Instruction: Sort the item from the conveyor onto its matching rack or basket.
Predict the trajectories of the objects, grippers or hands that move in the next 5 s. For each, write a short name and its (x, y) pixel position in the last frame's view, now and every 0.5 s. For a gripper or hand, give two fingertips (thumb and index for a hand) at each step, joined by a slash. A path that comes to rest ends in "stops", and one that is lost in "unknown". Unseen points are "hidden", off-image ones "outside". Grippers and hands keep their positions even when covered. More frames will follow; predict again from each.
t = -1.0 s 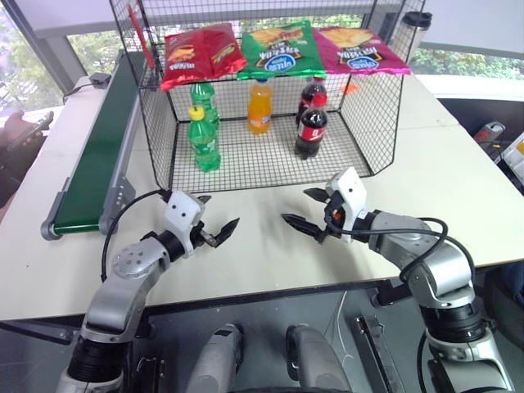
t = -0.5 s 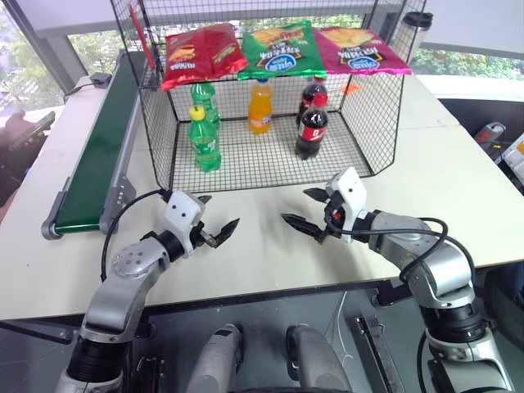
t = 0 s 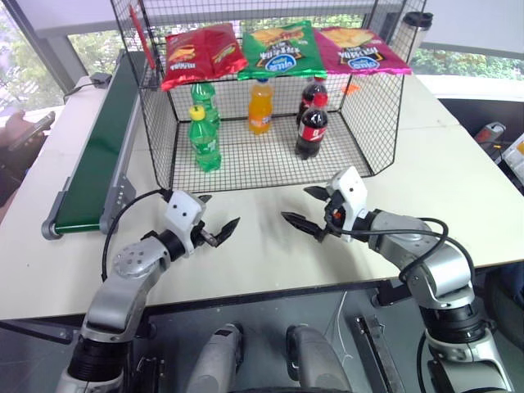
orange soda bottle with blue cap: hidden hidden (106, 38) (117, 56) (108, 76) (99, 97) (87, 123) (68, 160) (50, 174) (73, 161) (224, 205)
left gripper: (212, 195)/(241, 217) (211, 195)/(240, 217) (211, 195)/(240, 217) (211, 195)/(240, 217) (148, 200)/(182, 212) (84, 204)/(123, 207) (49, 206)/(91, 203) (48, 202)/(93, 197) (52, 192)/(98, 183) (85, 174)/(121, 171) (229, 210)/(248, 234)
right gripper: (303, 189)/(281, 212) (303, 189)/(281, 212) (304, 191)/(281, 214) (303, 191)/(281, 214) (288, 200)/(274, 233) (272, 210)/(266, 253) (264, 207)/(259, 253) (264, 206)/(257, 252) (264, 206)/(257, 251) (265, 202)/(257, 245) (264, 185)/(251, 223)
human hand: outside outside (102, 12)/(113, 25) (81, 20)/(103, 31) outside outside outside outside outside outside outside

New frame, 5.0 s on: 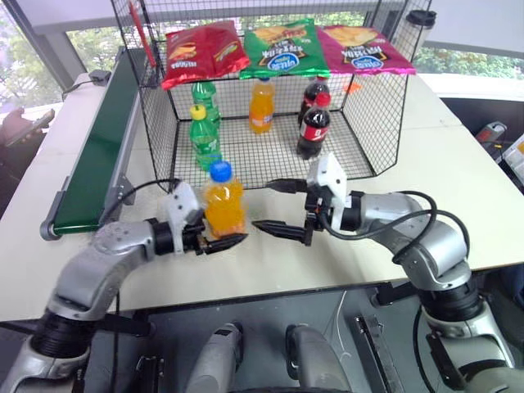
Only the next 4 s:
orange soda bottle with blue cap: (224, 205) (251, 206) (254, 205) (255, 205) (258, 205) (263, 179) (269, 152) (269, 142) (269, 143)
left gripper: (229, 210)/(248, 234) (252, 215)/(269, 237) (255, 214)/(273, 235) (256, 214)/(274, 236) (251, 204)/(277, 237) (216, 187)/(245, 212) (193, 173)/(224, 192) (207, 179)/(239, 197) (207, 179)/(239, 197)
right gripper: (264, 185)/(251, 223) (261, 179)/(243, 214) (258, 179)/(237, 207) (259, 180)/(238, 207) (260, 179)/(241, 206) (269, 155)/(247, 176) (279, 130)/(255, 144) (278, 120)/(255, 133) (277, 108)/(248, 122)

